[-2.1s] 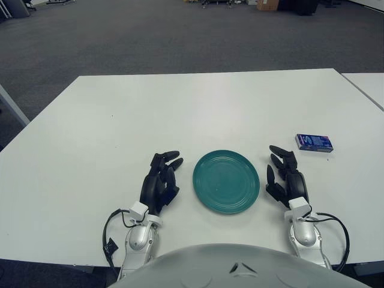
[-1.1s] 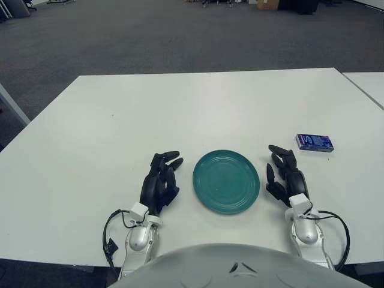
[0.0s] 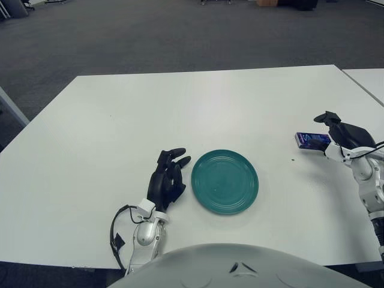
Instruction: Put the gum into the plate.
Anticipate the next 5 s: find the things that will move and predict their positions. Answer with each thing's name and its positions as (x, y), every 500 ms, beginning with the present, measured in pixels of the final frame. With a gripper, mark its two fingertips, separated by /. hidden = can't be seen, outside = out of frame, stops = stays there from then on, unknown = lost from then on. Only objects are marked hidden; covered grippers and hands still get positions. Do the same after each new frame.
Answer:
blue gum pack: (314, 141) (311, 139) (311, 139) (311, 138) (310, 136) (309, 135) (309, 134) (308, 134) (307, 133) (311, 131) (315, 113)
left gripper: (178, 165)/(185, 150) (176, 163)/(183, 148) (176, 162)/(183, 147) (176, 161)/(182, 146) (175, 160)/(181, 145) (174, 159)/(180, 144) (174, 159)/(179, 143) (173, 157)/(178, 142) (172, 156)/(177, 141) (170, 154)/(174, 140) (170, 154)/(174, 139)
right gripper: (310, 141)/(314, 119) (319, 149)/(325, 130) (313, 151)/(318, 130) (312, 148)/(316, 129) (310, 146)/(315, 128) (309, 144)/(313, 126) (308, 144)/(312, 126) (306, 144)/(311, 125) (305, 143)/(311, 125) (310, 142)/(315, 122) (314, 123)/(318, 102)

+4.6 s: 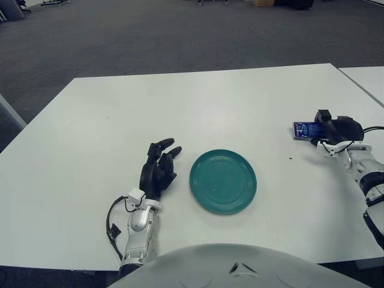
blue gum pack: (311, 131) (316, 108) (313, 100) (308, 99) (290, 105) (275, 120) (260, 135) (248, 148) stops
right gripper: (311, 142)/(316, 121) (315, 119)/(318, 98) (313, 111)/(316, 89) (308, 111)/(310, 87) (292, 115)/(291, 93) (280, 121)/(276, 106) (268, 127)/(262, 119) (258, 132)/(250, 130) (257, 137)/(250, 133) (258, 144)/(253, 128) (260, 149)/(255, 124)

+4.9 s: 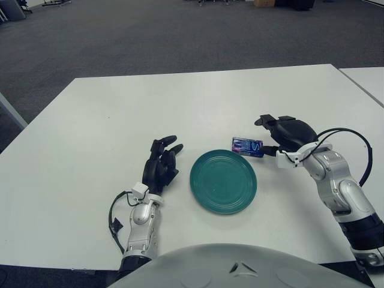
blue gum pack: (248, 148) (248, 148) (248, 148) (248, 148) (248, 148) (248, 148) (248, 148) (247, 145) (245, 140) stops
right gripper: (260, 149)/(255, 124) (259, 152)/(254, 125) (259, 154)/(253, 127) (259, 157)/(253, 129) (255, 155)/(251, 128) (253, 155)/(250, 130) (253, 157)/(250, 133) (252, 155)/(251, 133) (252, 149)/(253, 130) (252, 149)/(253, 129) (254, 147)/(255, 127)

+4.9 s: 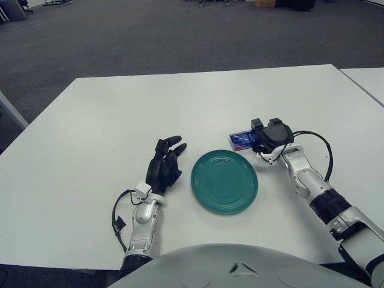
blue gum pack: (246, 140) (252, 134) (260, 122) (262, 128) stops
right gripper: (253, 149)/(253, 129) (262, 139)/(261, 122) (266, 127)/(262, 108) (265, 118)/(264, 107) (263, 116)/(264, 109) (263, 117)/(263, 111) (264, 119)/(264, 113) (269, 122)/(270, 117) (271, 126)/(272, 118) (274, 128)/(272, 117) (277, 126)/(271, 114)

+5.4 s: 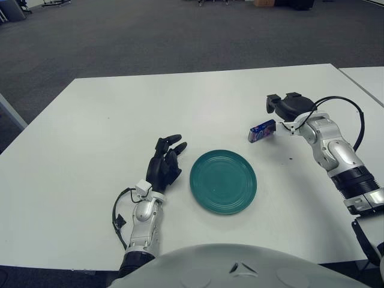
blue gum pack: (262, 131) (262, 131) (262, 131) (263, 132) (265, 131) (265, 130) (265, 130) (264, 131) (263, 131) (263, 130) (264, 123)
right gripper: (280, 125)/(269, 112) (271, 131)/(265, 117) (260, 139)/(259, 124) (257, 145)/(256, 126) (256, 142)/(257, 123) (257, 141)/(259, 122) (257, 141)/(258, 122) (257, 141)/(257, 122) (257, 141)/(257, 122) (257, 141)/(256, 121) (258, 134)/(257, 113)

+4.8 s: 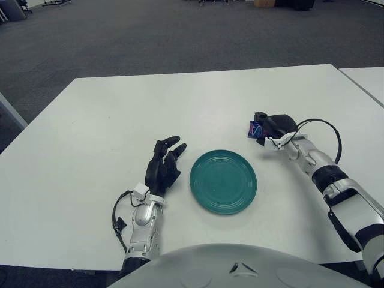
blue gum pack: (263, 130) (265, 112) (261, 103) (257, 112) (246, 124) (231, 146) (223, 163) (224, 167) (225, 172) (219, 169) (216, 170)
left gripper: (171, 152)/(179, 137) (170, 151)/(179, 137) (170, 151)/(179, 136) (170, 151)/(178, 137) (170, 151)/(178, 137) (169, 151)/(177, 136) (167, 150)/(175, 136) (164, 151)/(172, 136) (165, 153)/(169, 132) (166, 153)/(167, 128) (168, 154)/(169, 127)
right gripper: (257, 141)/(256, 121) (259, 124)/(259, 103) (255, 115)/(254, 92) (251, 125)/(250, 101) (241, 138)/(237, 113) (230, 161)/(220, 136) (224, 179)/(211, 152) (224, 182)/(213, 158) (217, 185)/(202, 150) (214, 185)/(197, 143) (215, 184)/(200, 140)

